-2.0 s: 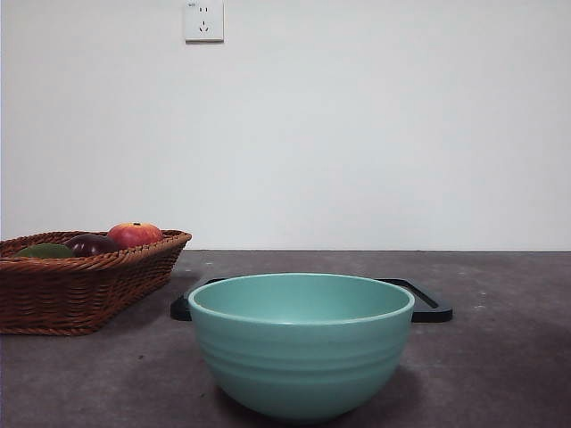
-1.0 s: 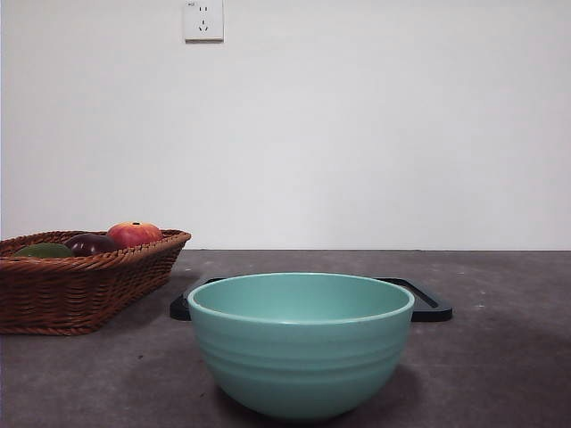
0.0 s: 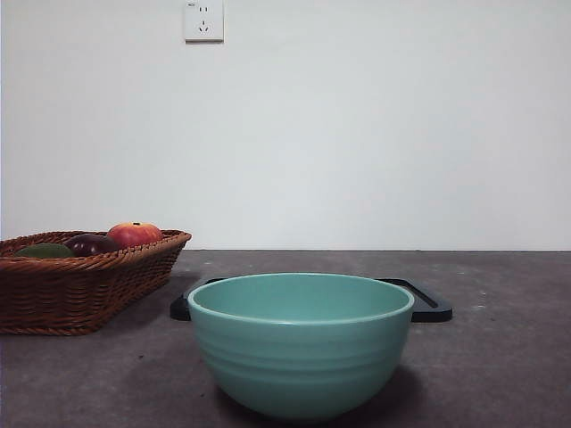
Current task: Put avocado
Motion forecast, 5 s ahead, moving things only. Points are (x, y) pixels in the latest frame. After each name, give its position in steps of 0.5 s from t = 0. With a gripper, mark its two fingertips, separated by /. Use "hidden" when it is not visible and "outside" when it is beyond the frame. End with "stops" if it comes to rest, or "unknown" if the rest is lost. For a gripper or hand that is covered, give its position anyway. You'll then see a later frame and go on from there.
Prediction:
green avocado: (44, 269) (44, 269) (44, 269) (44, 269) (44, 269) (44, 269) (44, 269) (31, 247) (114, 90) (276, 160) (300, 312)
left gripper: outside outside outside outside (0, 143)/(30, 123) (0, 231)/(79, 217) (0, 294)/(90, 286) (2, 265)/(66, 263) (96, 114)/(168, 105) (249, 191)/(343, 181) (270, 343)/(351, 341)

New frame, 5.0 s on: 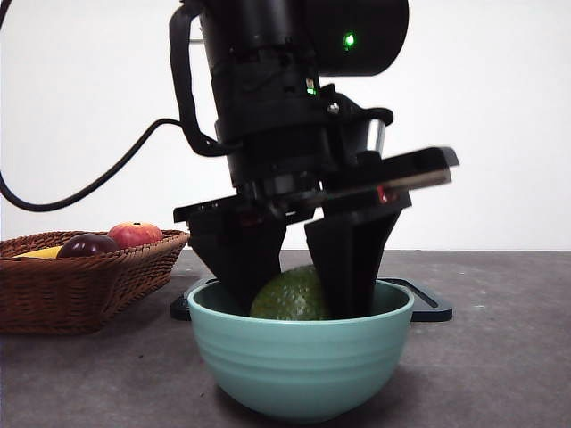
green avocado: (301, 318) (309, 337) (312, 338) (312, 338) (312, 338) (312, 338) (304, 331) (283, 246) (282, 244) (288, 264) (289, 268)
teal bowl: (301, 345) (301, 345) (301, 345) (301, 345) (301, 345) (301, 345) (294, 339) (277, 250) (279, 245) (289, 266) (292, 270)
left gripper: (270, 350)/(351, 348) (265, 361)/(361, 358) (259, 237)/(367, 233) outside outside outside outside outside outside outside outside
right gripper: outside outside outside outside (405, 75)/(499, 149) (373, 314)/(496, 328) (372, 331)/(384, 332) (338, 248)/(346, 249) (329, 221)/(352, 222) (351, 176)/(418, 175) outside

